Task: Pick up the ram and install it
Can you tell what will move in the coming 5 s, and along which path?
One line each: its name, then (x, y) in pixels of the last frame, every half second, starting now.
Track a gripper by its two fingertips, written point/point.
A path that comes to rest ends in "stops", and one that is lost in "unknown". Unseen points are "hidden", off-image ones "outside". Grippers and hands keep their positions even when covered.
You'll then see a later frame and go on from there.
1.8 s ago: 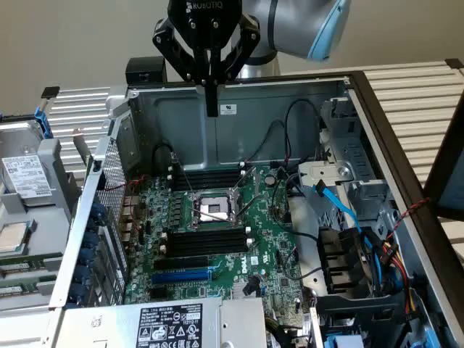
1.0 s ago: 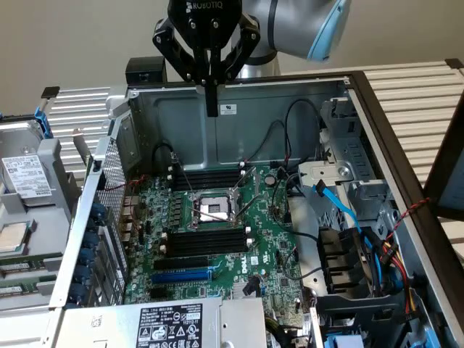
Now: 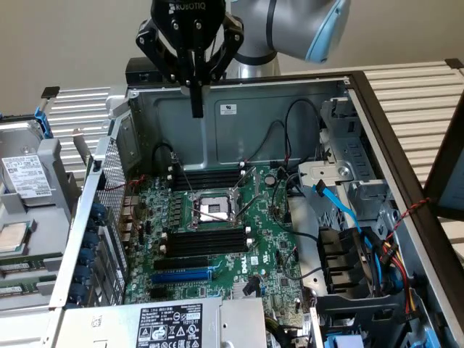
black Robotiq gripper: (195, 117)/(201, 117) (178, 117)/(184, 117) (162, 116)/(167, 116) (145, 117)/(150, 116) (127, 119)/(133, 118) (110, 123)/(116, 122) (93, 126)/(99, 125) (76, 130)/(83, 129) (60, 134)/(67, 133) (45, 138)/(51, 136) (21, 142)/(28, 140)

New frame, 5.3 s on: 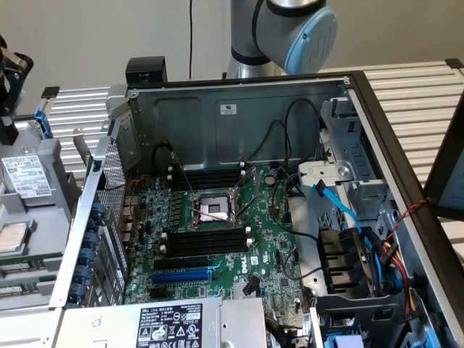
black Robotiq gripper: (5, 144)/(12, 143) (2, 146)/(8, 144) (0, 147)/(5, 145) (0, 148)/(4, 145) (0, 148)/(3, 145) stops

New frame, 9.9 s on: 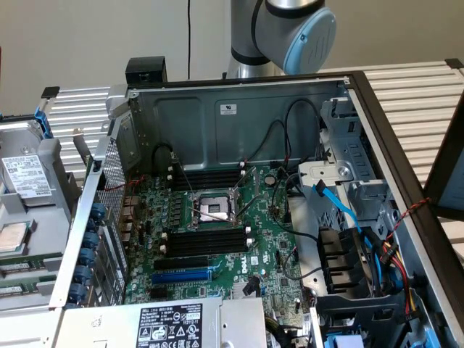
black Robotiq gripper: outside outside outside outside (0, 163)/(1, 157) (0, 169)/(1, 162) (0, 175)/(0, 168) outside outside outside outside

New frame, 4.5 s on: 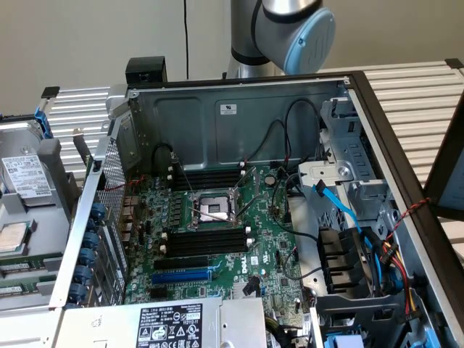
black Robotiq gripper: outside outside outside outside (6, 243)/(11, 232) (9, 249)/(14, 238) (12, 254)/(17, 243) (14, 259)/(19, 248) (15, 264)/(20, 253) (16, 270)/(21, 259) (18, 274)/(22, 263)

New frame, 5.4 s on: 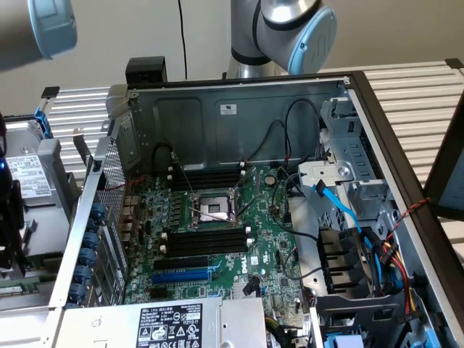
black Robotiq gripper: (19, 277)/(23, 266) (19, 277)/(24, 266) (20, 278)/(24, 267) (20, 278)/(24, 267) (20, 278)/(25, 268) (21, 280)/(25, 269) (23, 282)/(26, 271) (25, 284)/(29, 272) (27, 286)/(30, 274) stops

